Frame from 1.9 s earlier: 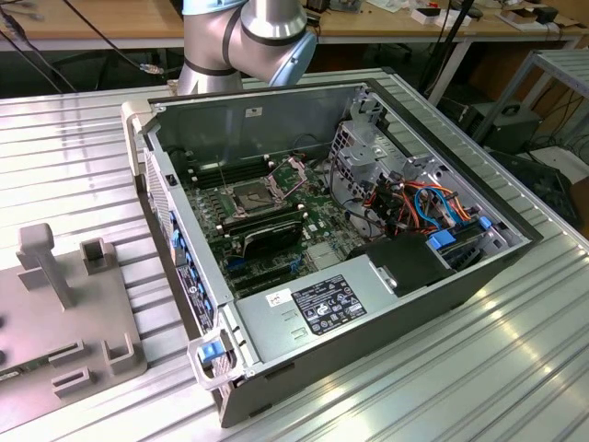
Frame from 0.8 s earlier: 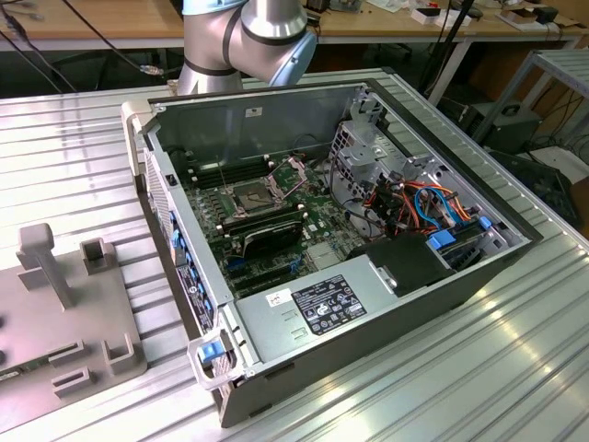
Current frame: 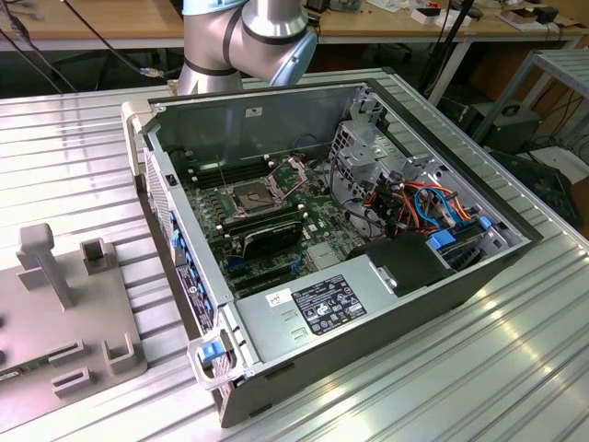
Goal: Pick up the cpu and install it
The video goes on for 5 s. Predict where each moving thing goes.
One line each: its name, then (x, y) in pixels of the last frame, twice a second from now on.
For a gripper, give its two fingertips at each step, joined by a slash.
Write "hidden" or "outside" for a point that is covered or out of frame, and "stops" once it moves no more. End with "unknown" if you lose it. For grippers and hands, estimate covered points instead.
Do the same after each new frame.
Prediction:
gripper: outside outside outside outside outside outside outside outside outside (1, 224)/outside (8, 223)/outside

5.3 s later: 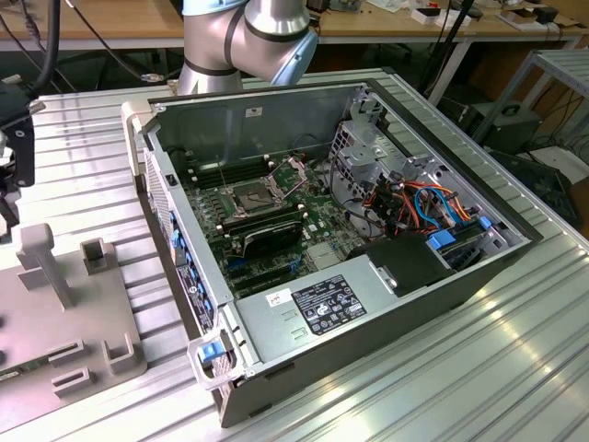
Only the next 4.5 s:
square silver CPU chip: hidden (0, 224) (4, 221) (10, 220) (17, 219) (23, 218) (31, 216) (41, 215) (50, 213) (55, 213)
gripper: (16, 221)/outside (25, 219)/outside (38, 216)/outside (47, 215)/outside (55, 213)/outside (60, 212)/(3, 225) (66, 210)/(10, 224) (74, 209)/(18, 222) (81, 207)/(26, 220) (88, 206)/(34, 218)

